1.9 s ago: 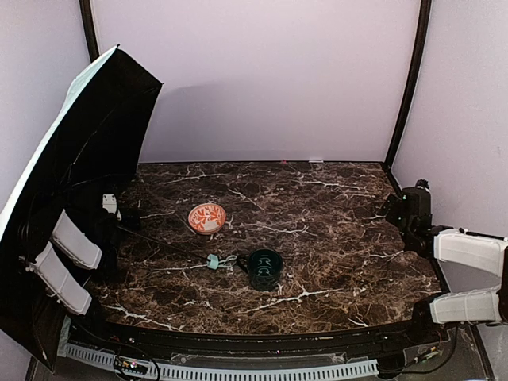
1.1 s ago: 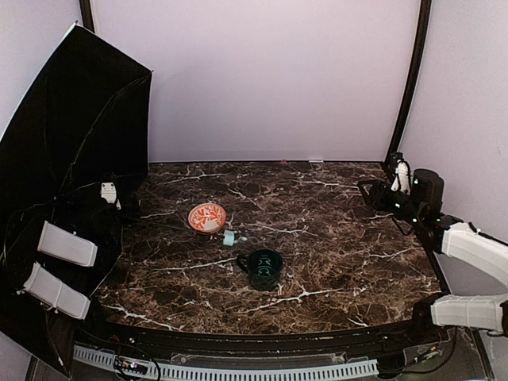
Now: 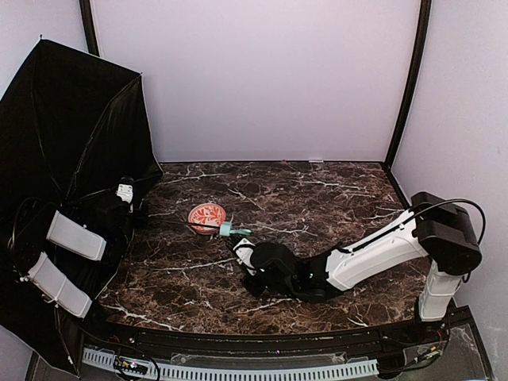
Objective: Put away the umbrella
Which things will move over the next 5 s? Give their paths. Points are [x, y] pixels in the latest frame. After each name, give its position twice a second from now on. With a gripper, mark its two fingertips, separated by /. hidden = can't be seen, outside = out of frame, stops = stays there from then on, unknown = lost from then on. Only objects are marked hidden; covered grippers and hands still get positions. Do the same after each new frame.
dark green mug: hidden [293, 234] [312, 219] [331, 205] [337, 201] [338, 204] [360, 204] [370, 204] stops
left gripper: [146, 214]/[147, 219] [146, 214]/[147, 219] [147, 215]/[148, 219] [147, 215]/[148, 220] [148, 215]/[149, 220] [148, 216]/[149, 221] [149, 215]/[150, 220] [149, 215]/[150, 220] [151, 216]/[152, 220] [166, 219]/[166, 224] [182, 223]/[182, 228]
right gripper: [248, 279]/[256, 268] [278, 251]/[286, 241] [299, 234]/[306, 224] [320, 217]/[326, 207] [318, 208]/[323, 199] [304, 203]/[308, 197] [336, 212]/[339, 203] [318, 207]/[320, 197] [260, 196]/[261, 192] [256, 203]/[256, 200] [257, 203]/[257, 200]

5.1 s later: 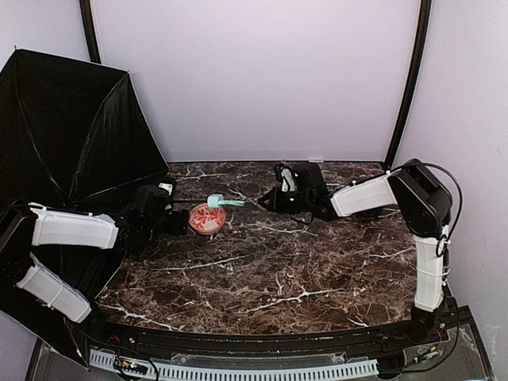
red and white patterned bowl: [206, 218] [206, 218] [206, 218] [206, 218] [206, 218] [210, 218] [236, 217] [290, 221] [310, 223] [315, 223] [335, 222]
left gripper: [186, 224]/[186, 229] [214, 242]/[214, 247] [221, 257]/[221, 260] [210, 254]/[208, 258] [190, 254]/[187, 257] [188, 227]/[186, 230] [219, 224]/[218, 228] [264, 232]/[262, 235] [243, 230]/[240, 234] [219, 232]/[216, 235] [218, 232]/[215, 235]
right gripper: [257, 202]/[258, 199] [260, 205]/[261, 202] [266, 204]/[267, 201] [275, 203]/[275, 200] [281, 192]/[282, 189] [289, 192]/[290, 189] [303, 195]/[304, 191] [322, 197]/[323, 193] [303, 206]/[304, 201] [269, 215]/[271, 211] [293, 231]/[296, 228]

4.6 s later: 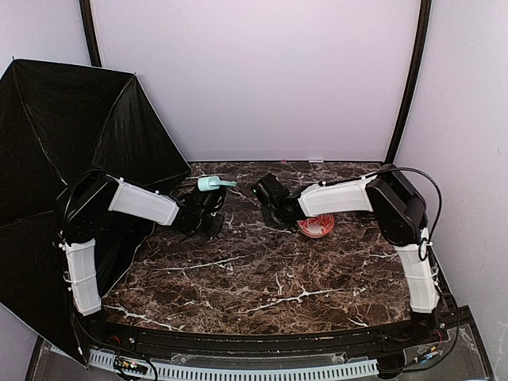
mint and black umbrella: [82, 198] [82, 198] [82, 198] [82, 198] [82, 198] [82, 198] [82, 198] [82, 198] [85, 188] [135, 117] [190, 66]
dark green mug: [370, 204] [373, 200] [377, 198] [380, 198] [383, 198] hidden hidden hidden hidden [383, 198] [383, 198]
red and white patterned bowl: [315, 223] [342, 222] [365, 221] [375, 221] [385, 221] [388, 221] [388, 221] [388, 221] [388, 221] hidden hidden
left gripper: [218, 232]/[215, 235] [218, 232]/[215, 235] [218, 232]/[215, 235] [218, 234]/[215, 237] [218, 235]/[214, 238] [217, 236]/[214, 239] [217, 236]/[214, 239] [217, 236]/[214, 239] [218, 237]/[215, 241] [231, 225]/[227, 234] [247, 191]/[245, 202]
right gripper: [269, 224]/[272, 221] [301, 234]/[305, 231] [326, 237]/[330, 234] [319, 207]/[322, 201] [313, 178]/[314, 169] [259, 176]/[259, 164] [207, 207]/[208, 190] [201, 200]/[203, 184] [205, 198]/[208, 188] [256, 184]/[263, 177] [290, 174]/[299, 171]

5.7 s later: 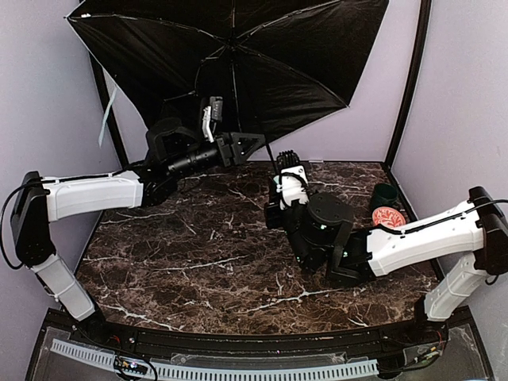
mint and black umbrella: [228, 70] [224, 76] [218, 78] [223, 85] [246, 81] [254, 78] stops
left gripper: [264, 137]/[264, 142] [264, 148]/[265, 152] [266, 158]/[267, 162] [266, 181]/[266, 185] [275, 197]/[275, 200] [280, 210]/[280, 214] [281, 214]/[281, 217] stops
right gripper: [274, 186]/[284, 183] [268, 199]/[278, 196] [261, 215]/[272, 211] [261, 213]/[255, 199] [274, 144]/[268, 132] [257, 91]/[259, 84] [254, 76]/[258, 72] [255, 65]/[260, 62] [257, 65]/[262, 62] [257, 68]/[263, 64] [256, 74]/[261, 71]

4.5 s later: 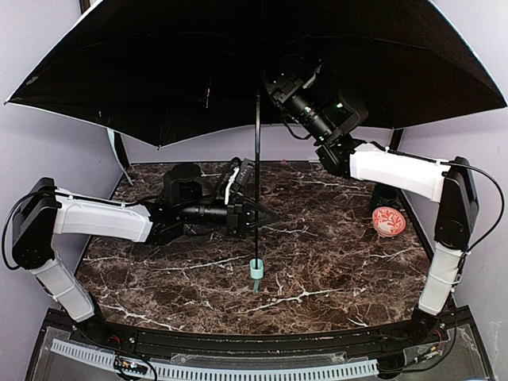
mint and black umbrella: [256, 79] [254, 82] [263, 98] [271, 113] [274, 123] [275, 130] [279, 133] [283, 137] [288, 125] [287, 141] [283, 173]
left gripper: [281, 216]/[281, 219] [281, 215]/[281, 218] [273, 224]/[273, 227] [272, 234]/[272, 237] [274, 236]/[273, 239] [270, 230]/[270, 235] [265, 226]/[268, 235] [260, 221]/[266, 234] [248, 219]/[257, 237] [234, 222]/[244, 241] [233, 223]/[243, 241]
right gripper: [257, 67]/[263, 64] [256, 74]/[261, 71] [264, 89]/[269, 85] [272, 101]/[277, 97] [272, 113]/[277, 110] [269, 126]/[274, 123] [275, 133]/[280, 130] [280, 140]/[286, 137] [286, 134]/[291, 131] [286, 175]/[293, 171] [287, 218]/[293, 212]

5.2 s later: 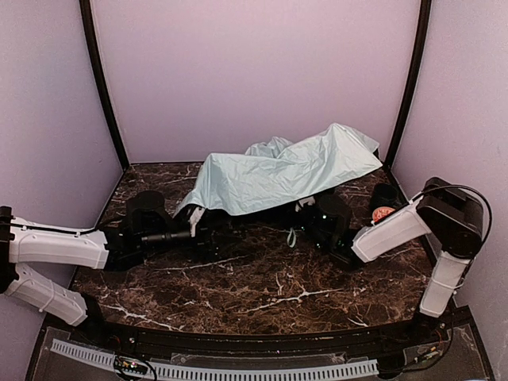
mint and black umbrella: [282, 176] [301, 129] [316, 102] [315, 89] [314, 82] [307, 102] [301, 128] [301, 132] [302, 139] [298, 174] [290, 218]
left gripper: [233, 222]/[243, 241] [228, 220]/[236, 251] [199, 191]/[211, 221] [201, 192]/[214, 218] [200, 195]/[215, 217] [197, 204]/[213, 225] [234, 220]/[242, 243] [241, 228]/[245, 240] [228, 233]/[229, 236] [216, 204]/[218, 208] [214, 172]/[215, 175]
right gripper: [287, 214]/[294, 209] [312, 159]/[318, 153] [338, 122]/[343, 115] [341, 100]/[345, 91] [346, 82]/[349, 73] [357, 88]/[359, 79] [354, 103]/[355, 94] [352, 105]/[354, 96] [356, 109]/[358, 100] [354, 143]/[354, 134] [341, 198]/[338, 189]

